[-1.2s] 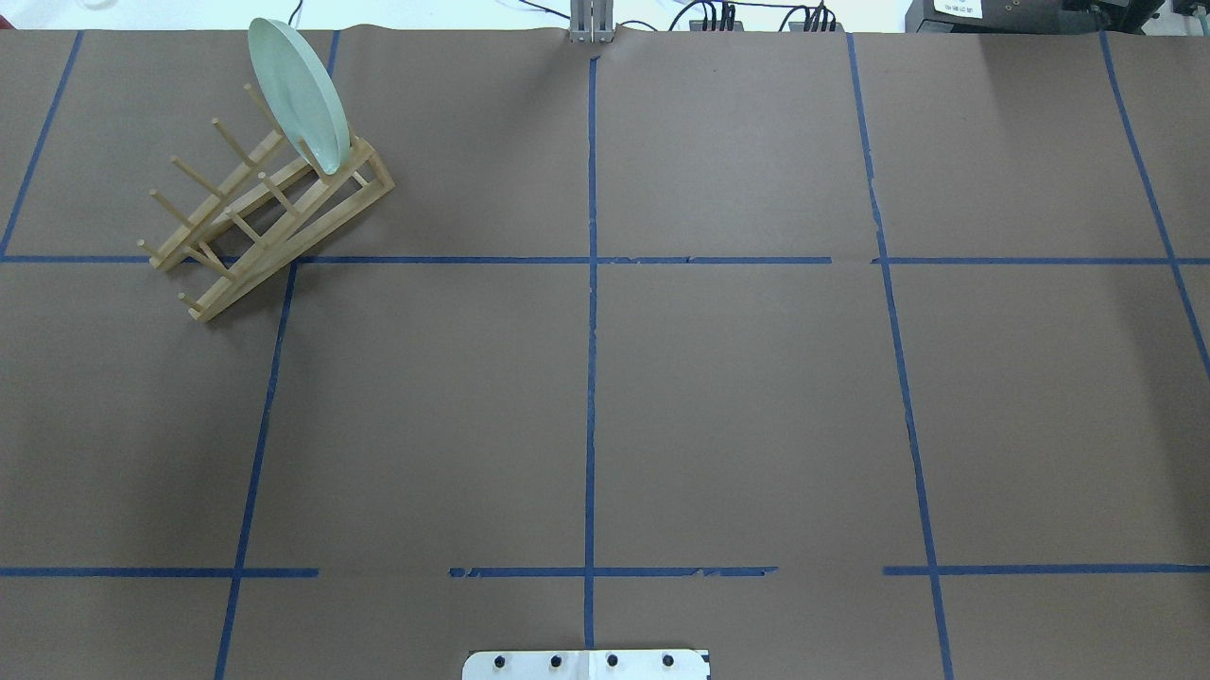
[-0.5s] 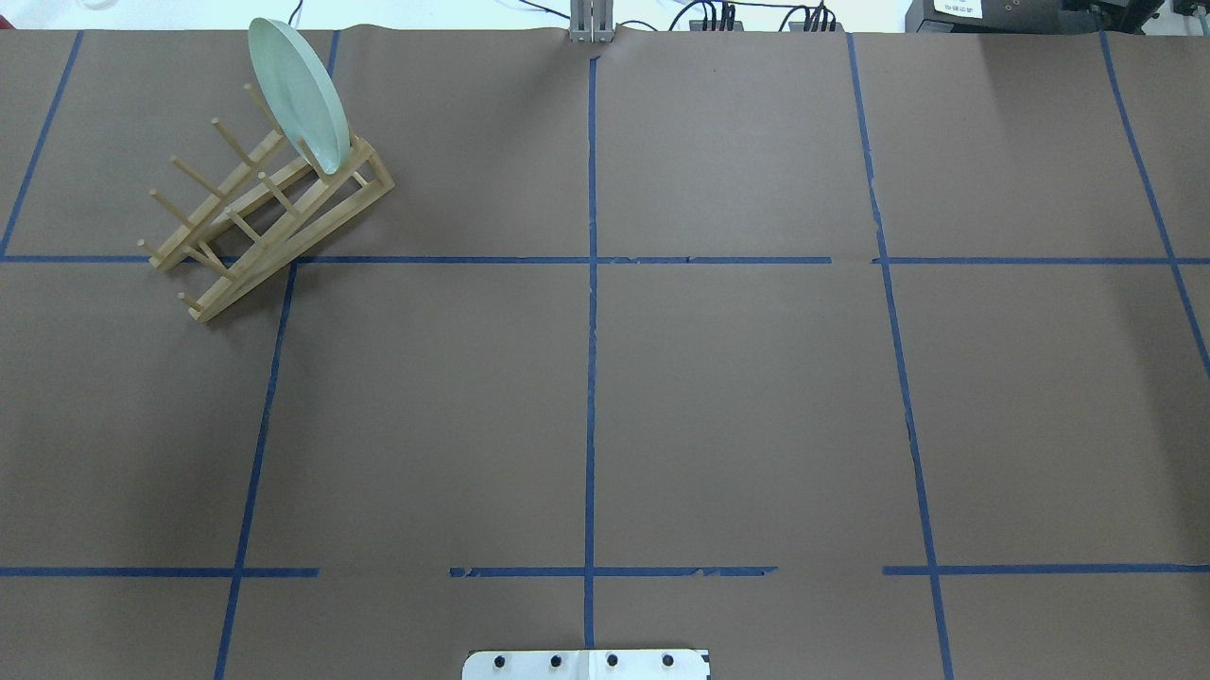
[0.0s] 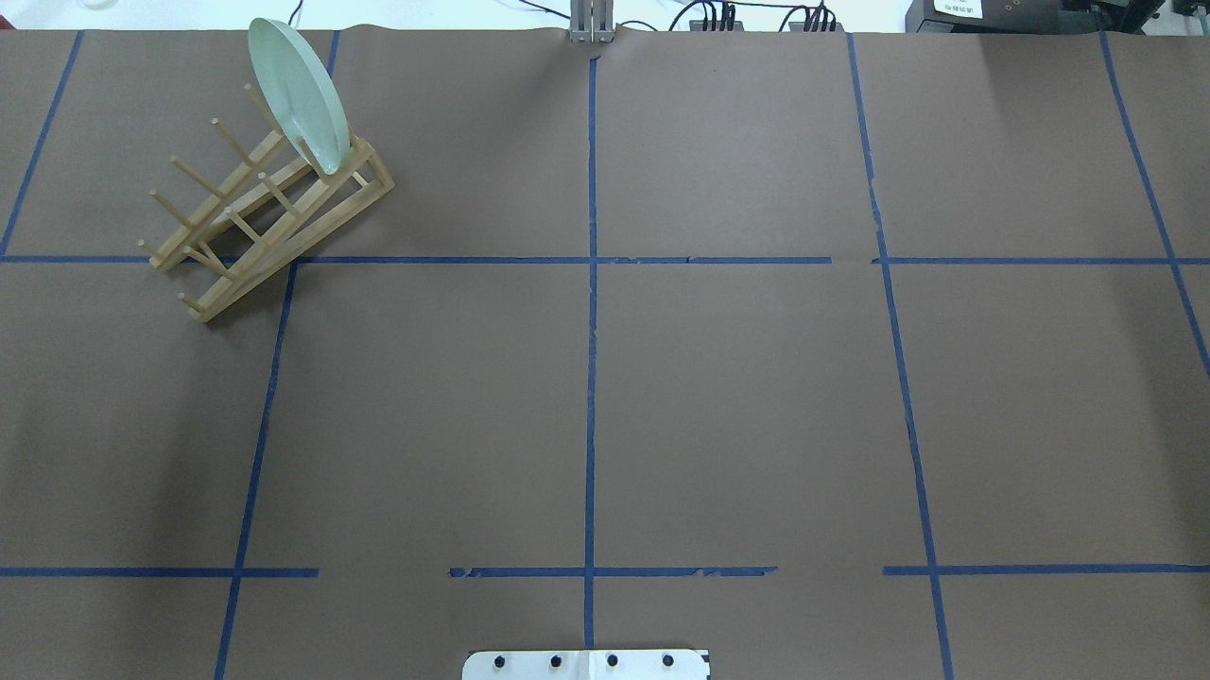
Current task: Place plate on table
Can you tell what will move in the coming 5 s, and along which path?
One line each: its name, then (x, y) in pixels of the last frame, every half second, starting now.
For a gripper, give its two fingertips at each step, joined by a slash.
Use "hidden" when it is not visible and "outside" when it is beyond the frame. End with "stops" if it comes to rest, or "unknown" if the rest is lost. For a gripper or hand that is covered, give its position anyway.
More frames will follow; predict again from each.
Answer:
pale green plate: (299, 94) (299, 94) (299, 94) (299, 94) (299, 94) (294, 77) (317, 69) (346, 63) (360, 111) (393, 235) (425, 359)
robot's left gripper: outside outside (98, 73)/(131, 19) (243, 41)/outside (274, 51)/outside (296, 19)/(297, 15) outside outside (468, 179)/(470, 177) (491, 325)/(493, 324) (505, 375)/(507, 374)

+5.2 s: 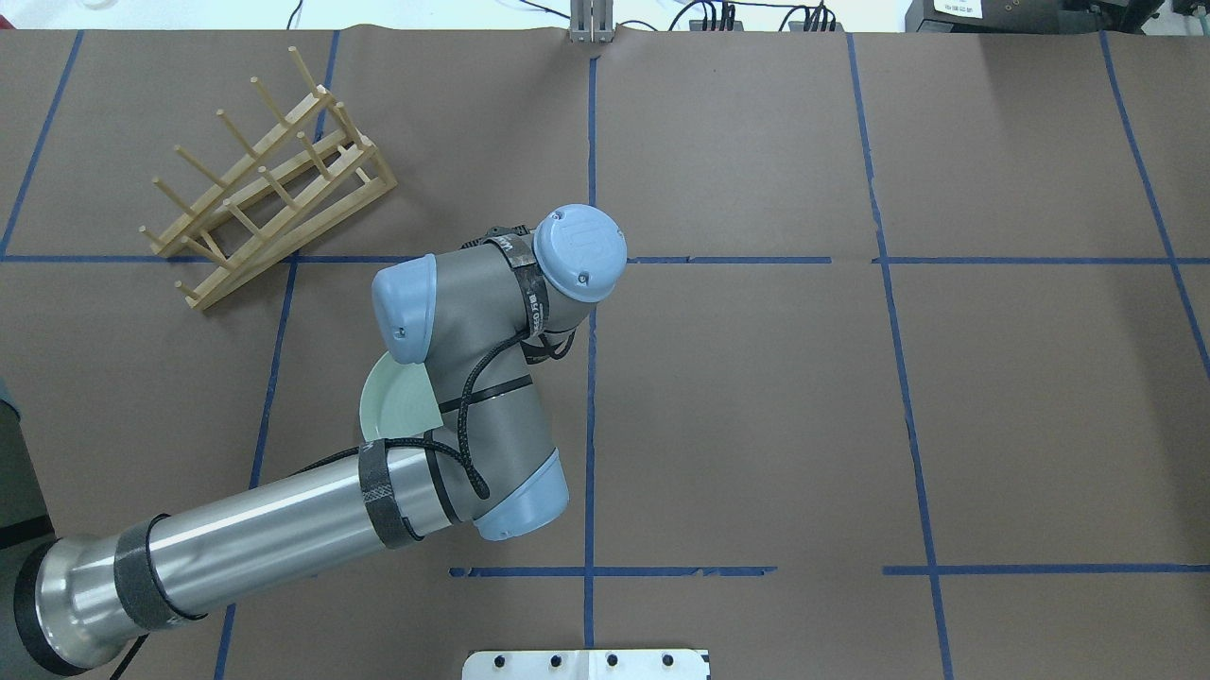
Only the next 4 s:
robot's left gripper: (503, 372)/(505, 371) (464, 310)/(507, 298) (244, 70)/(330, 49) outside outside outside outside outside outside

